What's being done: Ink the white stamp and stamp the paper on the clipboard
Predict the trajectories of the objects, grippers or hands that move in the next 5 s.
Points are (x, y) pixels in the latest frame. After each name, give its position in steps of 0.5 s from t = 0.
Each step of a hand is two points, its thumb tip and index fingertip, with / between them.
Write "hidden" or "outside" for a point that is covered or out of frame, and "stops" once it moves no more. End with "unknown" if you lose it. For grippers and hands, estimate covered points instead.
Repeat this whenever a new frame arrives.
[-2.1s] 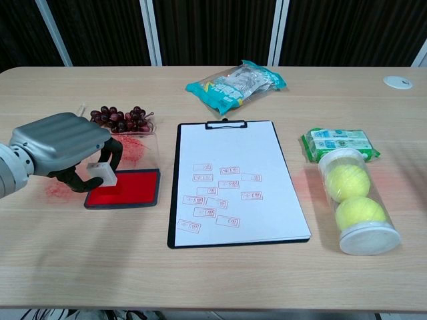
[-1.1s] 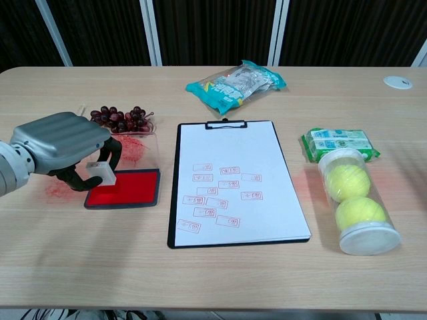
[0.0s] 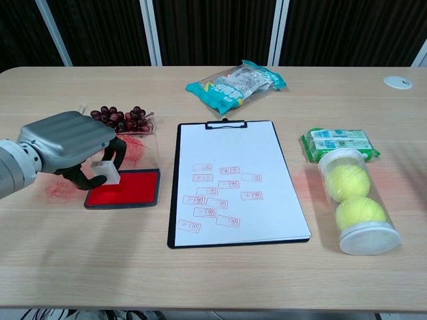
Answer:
white stamp with red base: (109, 177) (109, 178) (110, 170) (110, 169) (109, 176) (109, 177) (122, 154) (161, 143) (205, 158) (238, 180) (258, 195)
left robot hand: (104, 179)/(116, 166) (105, 181)/(117, 168) (106, 173)/(118, 161) (107, 172)/(118, 160) (106, 179)/(117, 167) (107, 179)/(117, 167) (120, 157)/(131, 144) (161, 146)/(172, 133) (205, 162)/(216, 148) (237, 185)/(248, 170) (258, 200)/(270, 185)

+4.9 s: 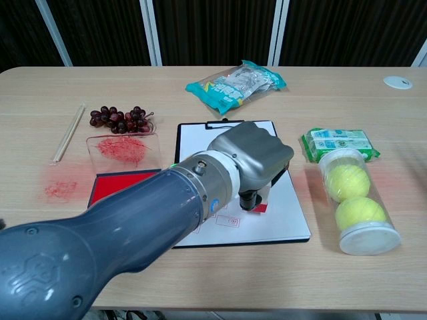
white stamp with red base: (258, 195) (259, 197) (259, 199) (258, 201) (258, 201) (258, 201) (257, 203) (259, 179) (232, 148) (136, 134) (45, 149)
left robot hand: (258, 199)/(270, 185) (259, 201)/(272, 187) (259, 204)/(272, 191) (258, 206)/(270, 193) (259, 208)/(270, 194) (259, 209)/(270, 195) (258, 211)/(270, 196) (261, 186)/(271, 173) (233, 155)/(243, 142) (137, 141)/(149, 127) (45, 155)/(56, 141)

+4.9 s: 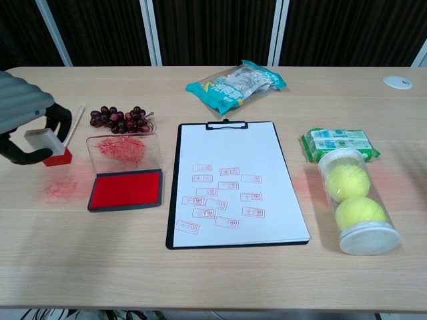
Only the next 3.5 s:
white stamp with red base: (49, 147) (27, 160) (37, 173) (43, 178) stops
left robot hand: (49, 153)/(60, 139) (27, 165)/(37, 153) (36, 177)/(47, 165) (43, 183)/(55, 171) (45, 185)/(56, 173) (43, 185)/(55, 174) (41, 186)/(63, 169) (20, 195)/(71, 139)

